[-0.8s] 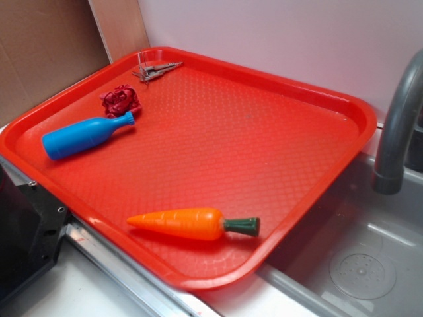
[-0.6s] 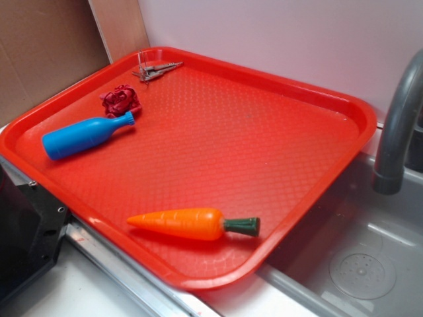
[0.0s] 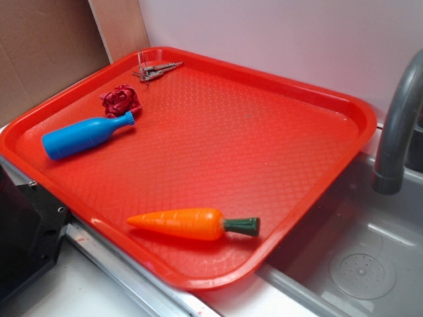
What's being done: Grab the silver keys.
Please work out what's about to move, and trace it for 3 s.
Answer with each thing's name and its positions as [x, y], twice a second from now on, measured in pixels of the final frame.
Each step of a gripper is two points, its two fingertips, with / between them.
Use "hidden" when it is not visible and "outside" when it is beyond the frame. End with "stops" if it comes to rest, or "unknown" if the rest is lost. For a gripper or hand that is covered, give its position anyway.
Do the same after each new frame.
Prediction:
silver keys on a ring: [155, 71] [155, 71] [155, 71] [155, 71] [157, 68] [163, 60] [169, 53]
robot's right gripper: outside [72, 25]/[124, 22] [119, 59]/[166, 57] [129, 62]/[171, 63] [134, 67]/[164, 68] [140, 71]/[153, 72] [143, 39]/[156, 39]

